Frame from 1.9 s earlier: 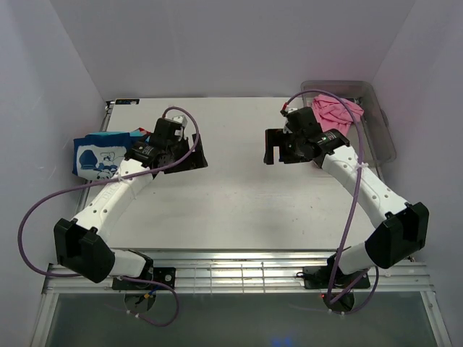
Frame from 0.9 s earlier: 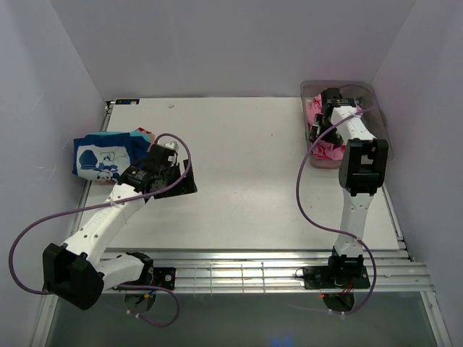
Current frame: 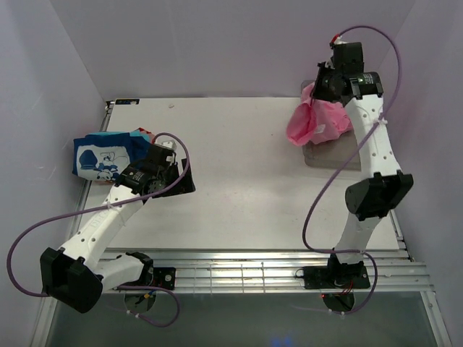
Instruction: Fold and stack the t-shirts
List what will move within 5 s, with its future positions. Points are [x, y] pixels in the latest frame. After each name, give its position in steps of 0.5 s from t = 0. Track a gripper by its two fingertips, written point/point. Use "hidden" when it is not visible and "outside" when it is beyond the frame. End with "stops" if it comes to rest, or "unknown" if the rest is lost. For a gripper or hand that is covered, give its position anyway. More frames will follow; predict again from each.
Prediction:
pink t-shirt: [318, 120] [290, 144] [263, 137] [224, 123] [205, 172] [232, 199] [245, 205] stops
robot's left gripper: [171, 192]/[194, 188] [170, 191]/[193, 186] [167, 197]/[190, 192] [167, 197]/[190, 191] [169, 194]/[191, 187] [172, 184]/[195, 178] [165, 175]/[186, 169] [172, 172]/[192, 166] [179, 181]/[198, 177] [181, 177]/[200, 173] [189, 178]/[189, 178]
robot's right gripper: [313, 95]/[313, 95] [273, 108]/[273, 108] [222, 87]/[223, 87] [212, 54]/[212, 54] [226, 109]/[226, 109] [285, 188]/[287, 189] [286, 210]/[304, 212] [278, 203]/[294, 203] [278, 195]/[294, 196] [282, 191]/[296, 192] [285, 189]/[285, 189]

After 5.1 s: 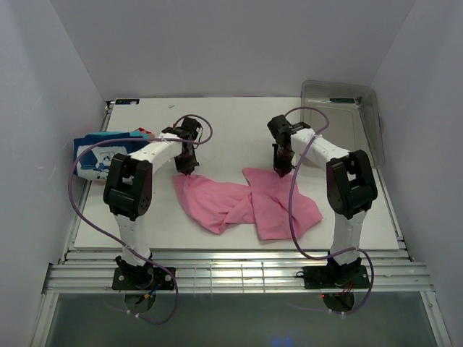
pink t-shirt: [247, 203] [233, 134] [204, 131] [207, 147] [212, 176] [210, 183] [210, 187] [211, 187] [213, 187] [212, 163] [171, 152]
robot's left gripper: [188, 173]/[188, 173] [170, 110]/[170, 110] [173, 144]/[173, 144] [204, 173]/[204, 173] [194, 219]/[194, 219] [189, 237]/[189, 237] [186, 243]/[186, 243] [185, 241]/[185, 241] [181, 214]/[181, 214] [164, 142]/[164, 142] [144, 72]/[144, 72]
robot's right gripper: [282, 175]/[282, 175] [294, 98]/[294, 98] [288, 134]/[289, 134] [259, 147]/[259, 147] [240, 143]/[249, 144] [224, 146]/[238, 147] [226, 141]/[242, 141] [241, 148]/[241, 148] [260, 132]/[260, 132] [299, 96]/[299, 96] [401, 39]/[401, 39]

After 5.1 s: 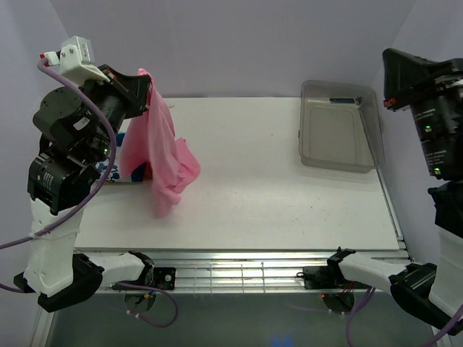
pink t-shirt: [160, 149] [190, 178] [252, 175] [259, 202] [252, 204] [248, 205] [245, 204] [242, 204] [240, 201] [244, 164] [250, 155]
robot's left gripper: [149, 76]/[149, 76] [233, 109]/[233, 109] [215, 87]/[215, 87] [205, 184]/[205, 184] [178, 174]/[178, 174] [174, 179]/[174, 179] [171, 181]/[171, 181] [171, 182]/[171, 182] [171, 183]/[171, 183] [181, 112]/[181, 112] [167, 88]/[167, 88]
robot's right gripper: [385, 46]/[385, 46] [287, 106]/[287, 106] [283, 124]/[283, 124] [288, 183]/[296, 184] [294, 227]/[304, 228] [294, 226]/[301, 227] [290, 219]/[306, 221] [284, 213]/[296, 214] [287, 203]/[287, 203] [321, 97]/[322, 97] [337, 96]/[337, 97]

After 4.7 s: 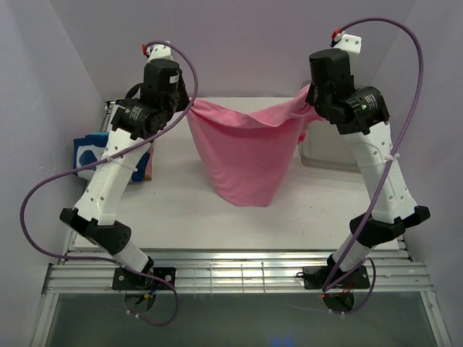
pink t-shirt: [248, 145] [251, 161] [260, 186] [247, 151] [237, 115] [231, 119] [233, 160] [235, 176] stops
robot's left gripper: [184, 95]/[184, 95] [160, 96]/[160, 96] [173, 117]/[173, 117] [200, 94]/[200, 94] [160, 18]/[160, 18] [175, 130]/[175, 130] [179, 174]/[179, 174] [175, 186]/[175, 185] [182, 171]/[182, 171] [179, 147]/[179, 147] [172, 161]/[172, 161]
robot's right gripper: [321, 90]/[321, 90] [353, 94]/[353, 94] [339, 103]/[340, 103] [290, 86]/[290, 86] [326, 21]/[326, 21] [275, 138]/[275, 138] [268, 186]/[268, 186] [270, 211]/[282, 209] [264, 183]/[264, 183] [263, 148]/[263, 148] [268, 155]/[268, 155]

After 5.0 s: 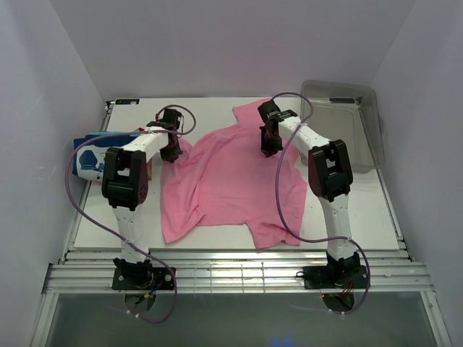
pink t-shirt: [234, 179] [234, 173] [234, 168] stops
clear plastic bin: [341, 127] [341, 127] [342, 127] [343, 127] [346, 127] [350, 128] stops
robot's left gripper: [171, 161]/[171, 161] [159, 154]/[159, 154] [161, 141]/[161, 141] [169, 136]/[169, 136] [175, 123]/[175, 123] [173, 135]/[173, 135] [164, 139]/[164, 139] [145, 188]/[166, 178] [148, 212]/[167, 202] [152, 217]/[166, 209] [152, 220]/[167, 212]
robot's right gripper: [268, 156]/[268, 156] [273, 152]/[273, 152] [282, 144]/[282, 144] [285, 135]/[285, 135] [300, 154]/[300, 154] [308, 161]/[308, 161] [307, 152]/[308, 152] [291, 186]/[297, 187] [290, 215]/[297, 215] [294, 226]/[301, 227] [298, 236]/[307, 238]

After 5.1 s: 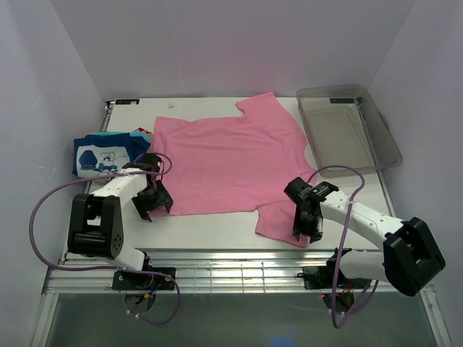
pink t-shirt: [235, 167] [235, 167] [235, 167] [235, 167] [235, 167] [234, 165] [233, 159] [233, 152] [233, 149] stops
robot's left gripper: [151, 220]/[167, 211] [147, 218]/[168, 207] [149, 217]/[165, 208] [151, 221]/[164, 213] [160, 214]/[161, 214] [159, 213]/[159, 213] [161, 192]/[161, 192] [164, 175]/[164, 175] [165, 163]/[165, 163] [164, 152]/[164, 152] [162, 157]/[168, 154]
robot's right gripper: [299, 239]/[310, 241] [298, 243]/[311, 245] [302, 243]/[302, 243] [302, 240]/[302, 240] [301, 238]/[301, 238] [298, 221]/[298, 221] [302, 186]/[302, 186] [304, 161]/[304, 161] [304, 152]/[304, 152] [309, 148]/[309, 148] [304, 142]/[310, 142]

